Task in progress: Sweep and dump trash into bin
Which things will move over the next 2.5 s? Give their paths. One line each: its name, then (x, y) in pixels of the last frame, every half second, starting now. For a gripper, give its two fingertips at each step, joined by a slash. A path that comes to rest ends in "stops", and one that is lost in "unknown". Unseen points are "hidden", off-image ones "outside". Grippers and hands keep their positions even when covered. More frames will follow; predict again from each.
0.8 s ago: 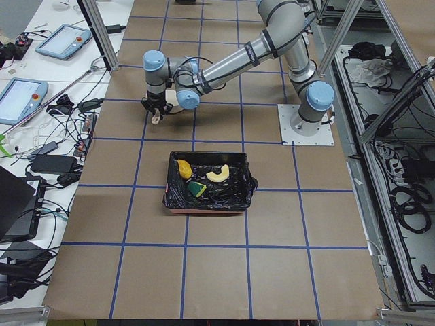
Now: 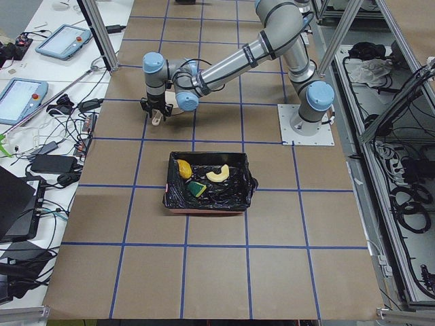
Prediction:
robot's left gripper: (153, 117)/(164, 119) (149, 102)/(168, 105) (162, 80)/(181, 75) (182, 64)/(192, 53) (207, 49)/(205, 36) (217, 47)/(213, 35)

